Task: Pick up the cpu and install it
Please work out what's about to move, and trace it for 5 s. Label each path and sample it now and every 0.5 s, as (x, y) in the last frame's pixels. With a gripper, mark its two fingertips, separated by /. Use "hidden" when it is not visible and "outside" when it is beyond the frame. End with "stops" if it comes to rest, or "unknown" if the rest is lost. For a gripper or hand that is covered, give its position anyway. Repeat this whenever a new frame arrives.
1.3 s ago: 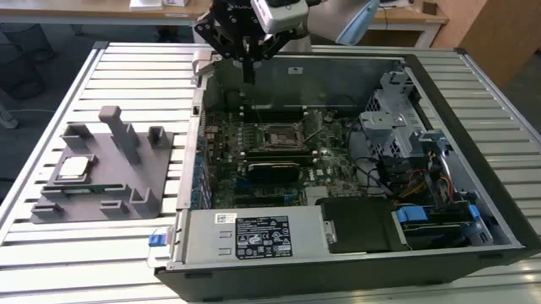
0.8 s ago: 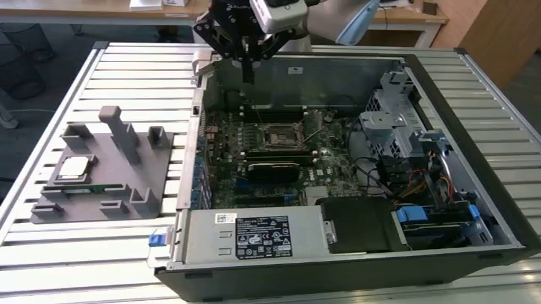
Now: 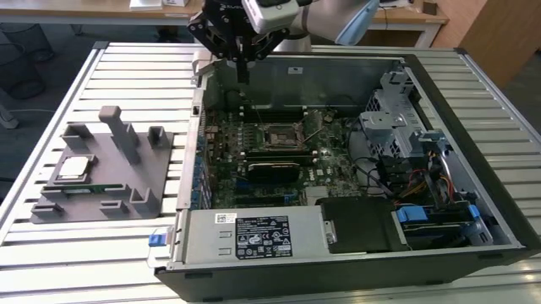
gripper: (244, 86)/(244, 86) (239, 86)/(239, 86) (236, 86)/(235, 86) (232, 87)/(231, 87) (228, 87)/(228, 87) (224, 87)/(224, 87) (221, 87)/(220, 87) (218, 88)/(218, 88) (215, 88)/(215, 88) stops

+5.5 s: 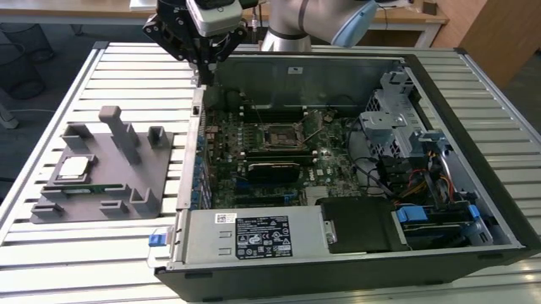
gripper: (209, 89)/(208, 89) (207, 89)/(206, 89) (204, 89)/(204, 89) (202, 89)/(201, 89) (200, 89)/(199, 89) (198, 90)/(197, 90) (196, 90)/(195, 90) (193, 90)/(193, 90) (191, 90)/(191, 90) (189, 90)/(188, 90) (186, 90)/(186, 90)

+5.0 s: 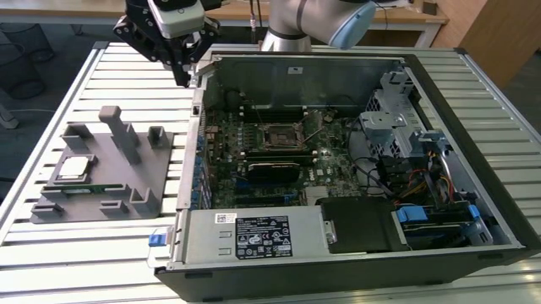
gripper: (186, 90)/(186, 90) (184, 90)/(183, 90) (182, 90)/(181, 90) (179, 90)/(179, 90) (177, 90)/(176, 90) (174, 91)/(174, 91) (171, 91)/(171, 91) (168, 91)/(168, 91) (163, 91)/(163, 91) (157, 92)/(157, 92) (149, 93)/(149, 93)

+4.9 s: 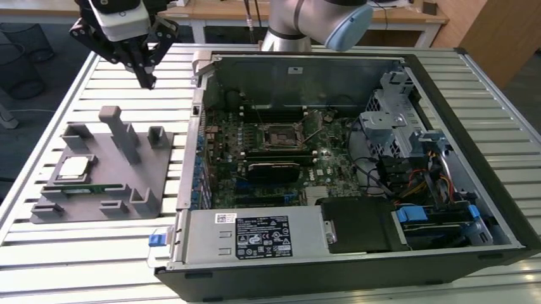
gripper: (151, 92)/(151, 92) (141, 93)/(140, 93) (131, 97)/(131, 97) (123, 101)/(123, 101) (114, 104)/(113, 104) (103, 105)/(103, 105) (94, 105)/(94, 105) (85, 106)/(85, 106) (76, 107)/(76, 107) (66, 108)/(66, 108) (57, 109)/(56, 109)

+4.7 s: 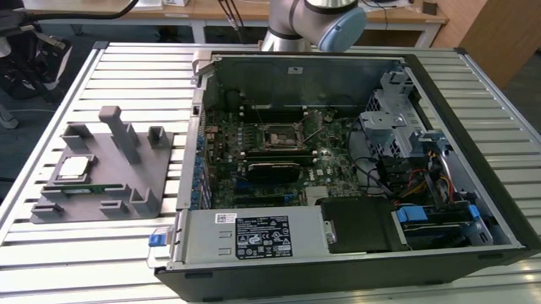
gripper: (63, 109)/(62, 109) (53, 110)/(53, 110) (45, 111)/(45, 111) (38, 112)/(38, 112) (36, 113)/(35, 113) (35, 115)/(35, 115) (38, 118)/(38, 118) (41, 122)/(41, 122) (43, 124)/(42, 124) stops

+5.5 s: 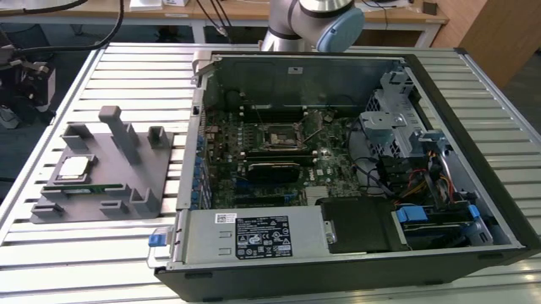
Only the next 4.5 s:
gripper: (52, 128)/(41, 129) (61, 131)/(36, 132) (67, 133)/(35, 135) (68, 137)/(37, 139) (67, 140)/(36, 142) (68, 144)/(38, 146) (72, 146)/(38, 149) (75, 150)/(41, 152) (77, 154)/(44, 156) (79, 158)/(46, 160)

